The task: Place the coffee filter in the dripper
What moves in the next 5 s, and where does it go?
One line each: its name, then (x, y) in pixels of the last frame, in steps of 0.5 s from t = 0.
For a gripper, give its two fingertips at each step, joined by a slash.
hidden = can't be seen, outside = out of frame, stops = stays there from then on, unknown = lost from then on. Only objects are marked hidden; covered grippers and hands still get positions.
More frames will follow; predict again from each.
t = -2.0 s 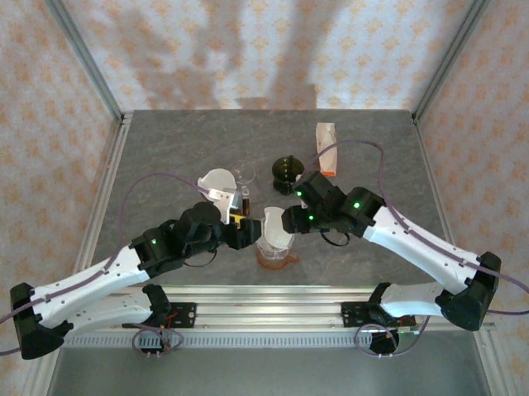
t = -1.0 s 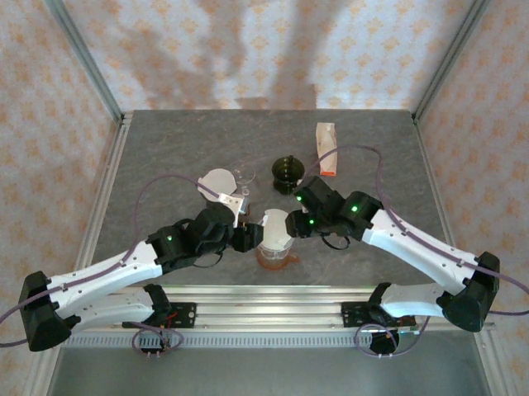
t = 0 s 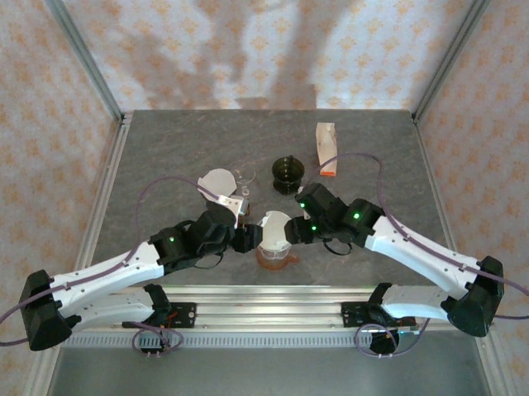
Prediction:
robot's right gripper: (290, 232)/(304, 230) (289, 233)/(304, 230) (289, 233)/(304, 230) (288, 233)/(305, 230) (287, 225)/(300, 222) (293, 223)/(296, 222) (293, 224)/(293, 224) (289, 226)/(299, 223) (278, 226)/(297, 221) (276, 231)/(295, 225) (276, 234)/(295, 227)

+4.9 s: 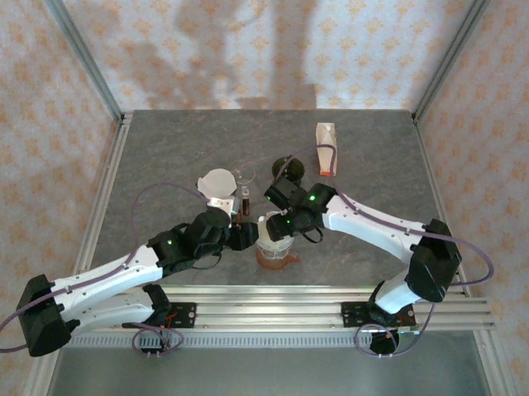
robot's right gripper: (276, 232)/(294, 225) (276, 235)/(294, 228) (275, 234)/(294, 228) (276, 234)/(294, 228) (280, 225)/(300, 219) (285, 228)/(305, 222) (285, 232)/(304, 227) (289, 233)/(308, 228) (279, 225)/(301, 219) (275, 230)/(296, 223) (275, 233)/(295, 226)

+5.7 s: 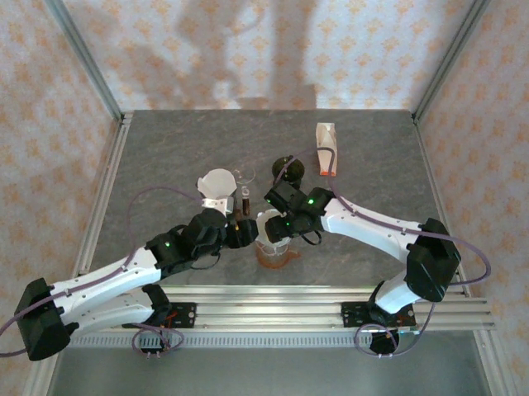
robot's left gripper: (239, 227)/(256, 225) (240, 227)/(255, 226) (240, 228)/(255, 226) (240, 228)/(256, 226) (240, 228)/(255, 226) (240, 228)/(256, 225) (239, 227)/(256, 225) (238, 228)/(255, 225) (236, 222)/(254, 220) (221, 236)/(237, 233) (231, 252)/(240, 250)
robot's right gripper: (275, 233)/(295, 226) (274, 233)/(294, 226) (278, 233)/(298, 226) (278, 232)/(299, 225) (285, 224)/(307, 218) (287, 226)/(309, 220) (286, 224)/(309, 218) (285, 215)/(308, 210) (291, 209)/(314, 205) (305, 217)/(336, 216) (314, 222)/(340, 225)

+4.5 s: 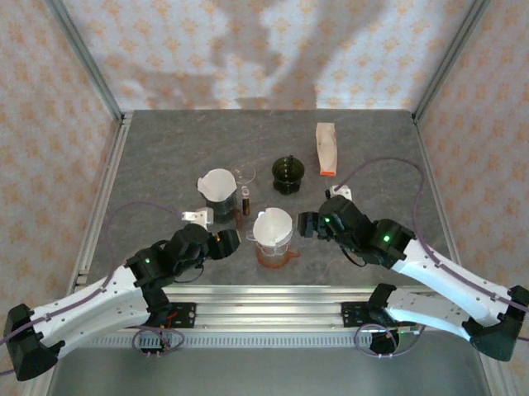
clear glass cup with wooden handle: (245, 186) (245, 186) (245, 186) (245, 186) (245, 186) (245, 186) (245, 186) (244, 181) (258, 181) (293, 187) (328, 193)
robot's left gripper: (221, 236)/(237, 234) (231, 252)/(240, 250) (243, 255)/(245, 255) stops
robot's right gripper: (305, 217)/(336, 216) (315, 222)/(340, 225) (312, 215)/(330, 221) (280, 181)/(297, 185) (254, 169)/(269, 168) (246, 169)/(259, 166) (247, 169)/(253, 168) (251, 164)/(251, 164) (257, 156)/(257, 156) (281, 126)/(281, 126) (350, 169)/(350, 169)

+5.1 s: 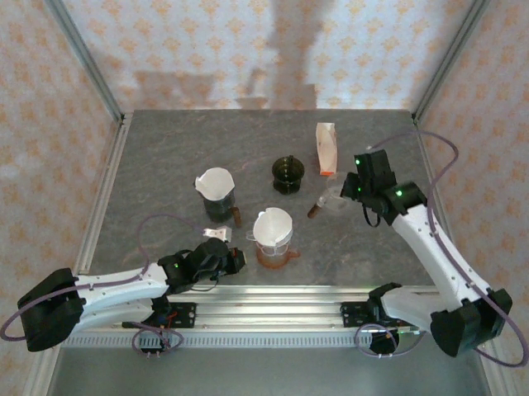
white paper coffee filter: (273, 226) (273, 226) (273, 226) (273, 226) (273, 226) (274, 225) (274, 218) (273, 210) (272, 203) (272, 198) (271, 195)
clear glass dripper: (273, 235) (273, 235) (273, 235) (273, 235) (273, 235) (274, 234) (273, 227) (272, 219) (272, 212) (271, 207) (271, 204)
orange glass server: (274, 252) (274, 252) (274, 252) (274, 252) (275, 252) (275, 252) (275, 244) (274, 237) (274, 231) (274, 225) (274, 222)
clear glass cup with wooden handle: (335, 195) (339, 219) (341, 229) stops
robot's left gripper: (244, 256)/(244, 256) (245, 255)/(245, 255) (244, 257)/(245, 257) (247, 257)/(250, 256) (252, 260)/(254, 259) (260, 261)/(261, 261) (261, 257)/(261, 257) (261, 249)/(261, 249) (264, 238)/(264, 238) (267, 235)/(267, 235) (270, 240)/(270, 240)
robot's right gripper: (354, 184)/(354, 184) (358, 224)/(358, 224) (350, 216)/(368, 223) (326, 227)/(335, 228) (306, 265)/(307, 265) (293, 265)/(293, 265) (291, 257)/(291, 257) (288, 246)/(288, 246) (290, 233)/(290, 233) (290, 224)/(290, 224) (289, 222)/(289, 222)

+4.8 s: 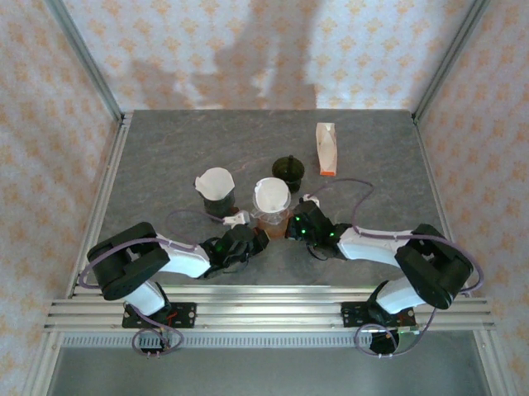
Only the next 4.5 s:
white paper coffee filter: (271, 195) (271, 195) (271, 195) (271, 194) (270, 190) (267, 180) (265, 175) (264, 170) stops
clear glass dripper: (271, 204) (270, 204) (270, 204) (270, 203) (269, 199) (266, 188) (265, 184) (263, 179) stops
orange glass server: (274, 222) (274, 221) (274, 221) (273, 221) (272, 217) (269, 207) (268, 203) (267, 198) stops
robot's left gripper: (267, 235)/(267, 235) (268, 245)/(268, 245) (261, 248)/(264, 247) (239, 242)/(259, 242) (220, 234)/(243, 233) (211, 234)/(234, 233) (209, 237)/(233, 235) stops
robot's right gripper: (290, 223)/(290, 223) (290, 223)/(293, 223) (286, 231)/(292, 231) (280, 240)/(283, 241) (277, 234)/(279, 235) (270, 222)/(272, 223) (264, 214)/(267, 214) (267, 223)/(277, 224) (333, 208)/(352, 216) (354, 220)/(369, 230)

